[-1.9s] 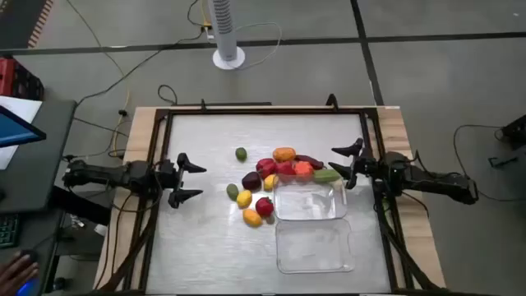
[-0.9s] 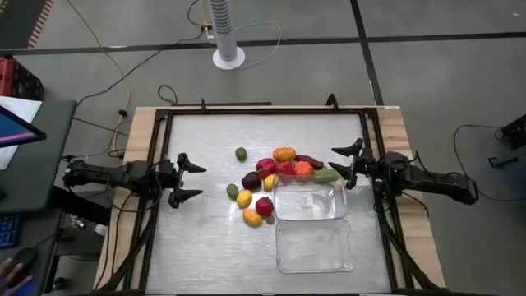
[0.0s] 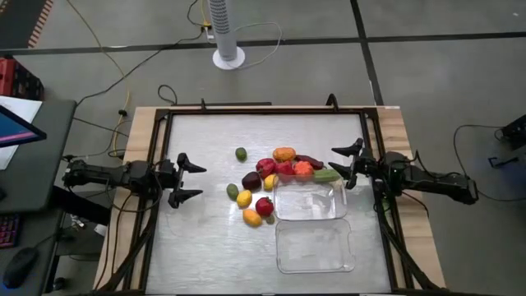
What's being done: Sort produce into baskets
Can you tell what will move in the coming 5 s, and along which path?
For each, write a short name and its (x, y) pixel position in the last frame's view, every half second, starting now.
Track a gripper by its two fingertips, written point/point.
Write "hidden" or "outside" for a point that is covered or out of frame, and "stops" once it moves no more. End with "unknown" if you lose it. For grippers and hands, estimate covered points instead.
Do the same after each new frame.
robot's left gripper: (207, 172)/(204, 192) (207, 172)/(204, 192) (207, 172)/(204, 192) (202, 155)/(205, 169) (199, 151)/(204, 163) (196, 146)/(202, 159) (198, 150)/(201, 169) (211, 145)/(216, 161) (221, 139)/(226, 154) (220, 143)/(225, 158) (220, 146)/(224, 161)
robot's right gripper: (328, 163)/(331, 149) (328, 163)/(331, 150) (328, 163)/(331, 150) (328, 162)/(332, 149) (329, 161)/(332, 148) (329, 165)/(330, 154) (324, 155)/(329, 143) (303, 150)/(309, 138) (290, 150)/(294, 138) (285, 159)/(286, 145) (285, 157)/(286, 144)

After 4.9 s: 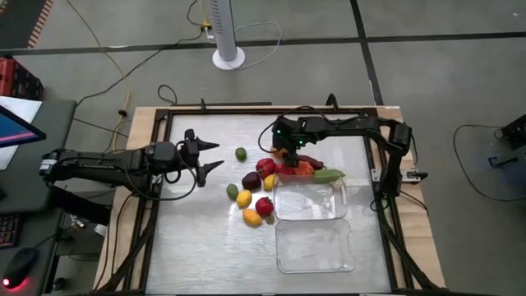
orange-brown potato: (283, 152) (283, 147) (290, 162) (297, 192) (300, 210) stops
robot's right gripper: (285, 156)/(285, 143) (285, 151)/(286, 141) (294, 168)/(295, 158) (298, 196)/(300, 179) (273, 174)/(276, 155) (260, 171)/(258, 153) (267, 172)/(261, 153) (269, 172)/(263, 154) (262, 171)/(255, 152) (254, 189)/(246, 171) (255, 189)/(249, 175)

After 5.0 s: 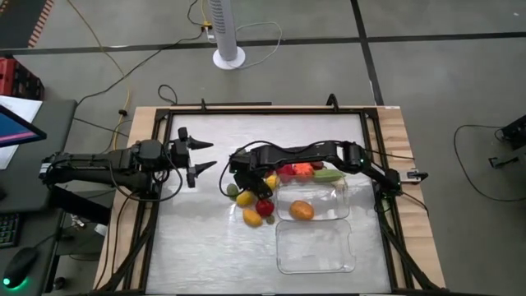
dark red apple: hidden (261, 181) hidden (302, 219) (305, 239) (295, 249) (291, 254) stops
long purple sweet potato: (309, 162) (309, 162) (309, 162) (309, 162) (309, 162) (309, 162) (309, 162) (309, 161) (309, 156) (310, 164) (312, 177)
robot's right gripper: (255, 189)/(249, 175) (267, 189)/(263, 174) (289, 213)/(286, 195) (298, 217)/(298, 200) (306, 237)/(308, 215) (314, 189)/(320, 170) (320, 161)/(328, 146) (319, 169)/(324, 155) (318, 165)/(320, 158) (316, 160)/(319, 152) (316, 194)/(318, 182)

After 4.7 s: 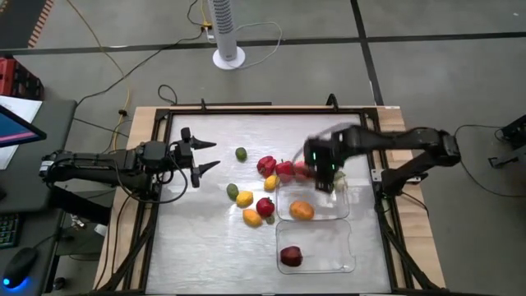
long purple sweet potato: (311, 171) (313, 181) (314, 192) (316, 198) stops
green lime: (241, 154) (241, 154) (241, 154) (241, 154) (241, 154) (241, 154) (244, 153) (262, 180) (276, 208) (281, 222) (286, 237)
robot's left gripper: (216, 145)/(220, 160) (218, 148)/(221, 163) (218, 151)/(220, 166) (231, 149)/(236, 161) (238, 139)/(246, 153) (241, 145)/(249, 159) (241, 149)/(246, 157) (268, 172)/(270, 184) (293, 229)/(289, 243) (294, 232)/(289, 251) (245, 197)/(247, 214)
robot's right gripper: (317, 181)/(318, 172) (316, 185)/(319, 171) (278, 163)/(280, 146) (279, 147)/(283, 128) (290, 145)/(296, 127) (290, 145)/(296, 126) (299, 142)/(306, 122) (313, 138)/(321, 120) (313, 139)/(321, 121) (311, 148)/(318, 129) (312, 148)/(318, 129)

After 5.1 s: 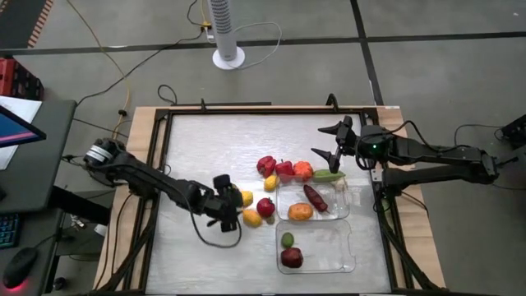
yellow lemon: (244, 198) (243, 199) (242, 199) (260, 210) (283, 224) (307, 238) (321, 236) (332, 234) stops
orange-yellow mango: (252, 217) (252, 217) (252, 217) hidden hidden hidden hidden (252, 217) hidden (279, 228) (299, 231)
robot's left gripper: (240, 193)/(243, 209) (244, 186)/(248, 199) (245, 192)/(248, 204) (253, 190)/(254, 200) (292, 233)/(289, 246) (288, 226)/(284, 243) (266, 226)/(263, 243) (251, 206)/(248, 221) (254, 210)/(252, 221) (283, 226)/(280, 240) (286, 218)/(281, 239)

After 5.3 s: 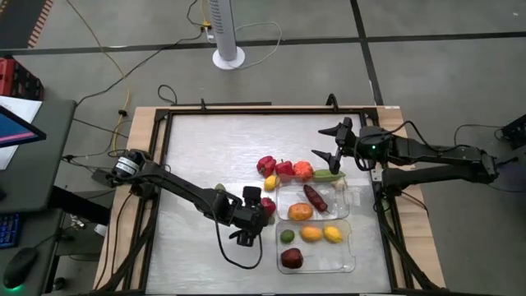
red pomegranate: (266, 206) (266, 206) (265, 208) (261, 202) (274, 228) (294, 243) (301, 237) stops
green avocado: (220, 192) hidden hidden hidden (220, 192) (220, 192) (220, 192) (220, 192) (220, 192) (228, 194) (264, 214)
robot's left gripper: (264, 208)/(261, 225) (270, 198)/(269, 214) (268, 199)/(267, 214) (265, 196)/(265, 208) (277, 220)/(274, 233) (289, 222)/(284, 243) (245, 196)/(246, 214) (219, 180)/(227, 192) (218, 183)/(226, 194) (226, 186)/(230, 195) (269, 205)/(269, 218)

